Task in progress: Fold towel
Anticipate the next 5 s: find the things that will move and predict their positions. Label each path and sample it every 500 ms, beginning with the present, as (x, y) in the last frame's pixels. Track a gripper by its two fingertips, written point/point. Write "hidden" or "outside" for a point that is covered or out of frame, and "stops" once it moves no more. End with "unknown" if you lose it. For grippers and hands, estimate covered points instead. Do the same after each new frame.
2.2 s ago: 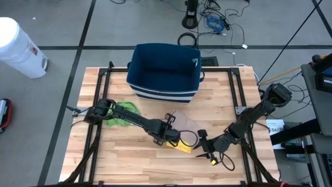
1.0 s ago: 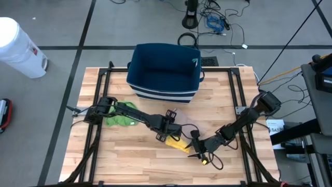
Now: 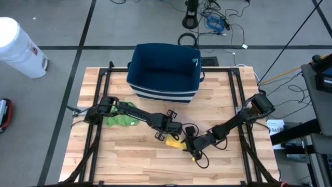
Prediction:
pink towel: (189, 126) (188, 133) (187, 136) (185, 132) (184, 128) (182, 125) (180, 122) (178, 119) (178, 120) (177, 122) (177, 125)
yellow towel: (179, 139) (183, 151) (185, 157) (187, 155) (188, 153) (187, 150) (184, 146) (181, 143) stops
robot's left gripper: (168, 125)/(168, 125) (167, 127)/(167, 127) (170, 136)/(170, 136) (170, 136)/(170, 136) (173, 125)/(173, 125) (173, 111)/(173, 111) stops
robot's right gripper: (183, 150)/(181, 143) (190, 159)/(190, 158) (200, 163)/(199, 162) (210, 160)/(208, 155) (205, 161)/(204, 159) (196, 148)/(195, 146) (192, 151)/(191, 148) (187, 140)/(187, 134) (183, 135)/(183, 130) (182, 130)/(182, 129) (185, 140)/(185, 140)

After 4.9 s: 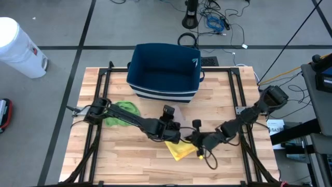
pink towel: (177, 123) (180, 134) (181, 140) (182, 142) (182, 142) (182, 142) (182, 142) (182, 142) (182, 142) (189, 135) (195, 129)
yellow towel: (180, 145) (180, 145) (179, 145) (179, 145) (179, 145) (179, 145) (179, 145) (179, 145) (179, 144) (186, 138) (192, 132)
robot's left gripper: (172, 111)/(172, 111) (171, 121)/(171, 121) (168, 130)/(167, 130) (169, 132)/(167, 137) (171, 140)/(168, 145) (169, 160)/(165, 167) (161, 167)/(158, 174) (165, 158)/(163, 164) (171, 150)/(170, 156) (175, 141)/(174, 147) (186, 130)/(185, 136)
robot's right gripper: (184, 138)/(184, 138) (189, 152)/(189, 152) (192, 157)/(192, 157) (194, 164)/(191, 157) (194, 167)/(190, 161) (200, 160)/(196, 153) (221, 162)/(214, 156) (220, 172)/(215, 169) (218, 173)/(214, 171) (222, 177)/(217, 174) (218, 174)/(214, 172)

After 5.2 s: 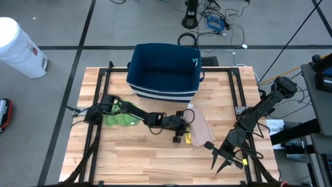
pink towel: (198, 127) (198, 127) (198, 127) (198, 127) (198, 127) (199, 126) (204, 125) (207, 124) stops
yellow towel: (195, 129) (195, 129) (195, 129) (195, 129) (195, 129) (196, 129) (201, 127) (204, 126) stops
robot's left gripper: (189, 127)/(189, 133) (189, 136)/(187, 142) (168, 135)/(167, 142) (158, 137)/(157, 144) (158, 135)/(157, 142) (158, 135)/(158, 142) (157, 134)/(157, 141) (157, 134)/(157, 141) (151, 134)/(150, 141) (140, 129)/(140, 135) (130, 124)/(131, 130)
robot's right gripper: (217, 173)/(212, 170) (212, 168)/(208, 165) (210, 150)/(207, 147) (201, 136)/(198, 133) (194, 135)/(193, 131) (197, 134)/(196, 130) (203, 132)/(202, 129) (207, 129)/(206, 126) (206, 129)/(205, 125) (212, 136)/(209, 132) (218, 141)/(214, 137)

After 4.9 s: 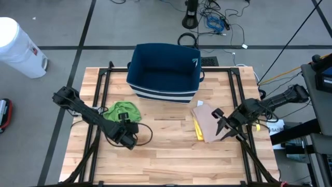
green towel: (122, 114) (122, 114) (122, 114) (122, 114) (124, 115) (135, 118) (152, 121) (153, 121) (155, 122) (156, 123) (158, 125)
robot's left gripper: (131, 124)/(132, 130) (131, 121)/(132, 126) (136, 118)/(137, 122) (137, 117)/(138, 120) (141, 118)/(141, 119) (158, 118)/(158, 118) (165, 120)/(165, 120) (167, 126)/(167, 126) (168, 125)/(168, 125) (169, 125)/(169, 125) (167, 129)/(167, 130)
robot's right gripper: (220, 140)/(216, 136) (212, 142)/(208, 139) (205, 143)/(202, 139) (203, 145)/(199, 141) (200, 145)/(197, 141) (193, 144)/(191, 139) (180, 147)/(178, 140) (174, 138)/(173, 132) (171, 134)/(171, 128) (169, 130)/(170, 125) (173, 134)/(173, 134)

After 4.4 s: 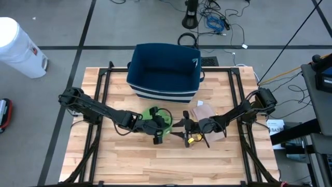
green towel: (156, 123) (157, 125) (160, 129) (163, 137) (167, 139) (167, 139) (168, 139) (168, 139) (168, 139) (170, 143) (177, 161)
robot's left gripper: (169, 125)/(169, 125) (168, 128)/(168, 128) (161, 136)/(161, 140) (159, 139)/(159, 143) (165, 154)/(164, 158) (171, 162)/(169, 166) (173, 164)/(170, 171) (175, 163)/(172, 169) (177, 160)/(174, 166) (174, 168)/(174, 168) (167, 170)/(167, 170)
robot's right gripper: (170, 132)/(170, 126) (172, 132)/(172, 132) (180, 145)/(180, 145) (187, 146)/(187, 146) (188, 135)/(188, 135) (187, 139)/(187, 139) (187, 139)/(187, 139) (186, 138)/(186, 138) (186, 138)/(186, 138) (187, 141)/(187, 141) (201, 161)/(201, 161)

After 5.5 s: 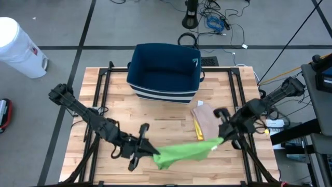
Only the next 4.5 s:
green towel: (186, 153) (176, 127) (186, 143) (175, 157) (175, 147) (175, 140) (175, 144) (175, 147) stops
robot's left gripper: (160, 156)/(160, 156) (171, 122)/(171, 122) (165, 146)/(165, 146) (169, 141)/(169, 141) (171, 131)/(171, 131) (170, 123)/(170, 123) (164, 135)/(164, 135) (163, 145)/(163, 145) (158, 151)/(158, 151) (156, 145)/(156, 146)
robot's right gripper: (219, 144)/(219, 144) (200, 120)/(200, 120) (216, 143)/(216, 143) (199, 146)/(199, 146) (193, 130)/(193, 130) (191, 123)/(191, 123) (196, 136)/(196, 136) (202, 150)/(202, 150) (198, 156)/(198, 156) (195, 153)/(194, 153)

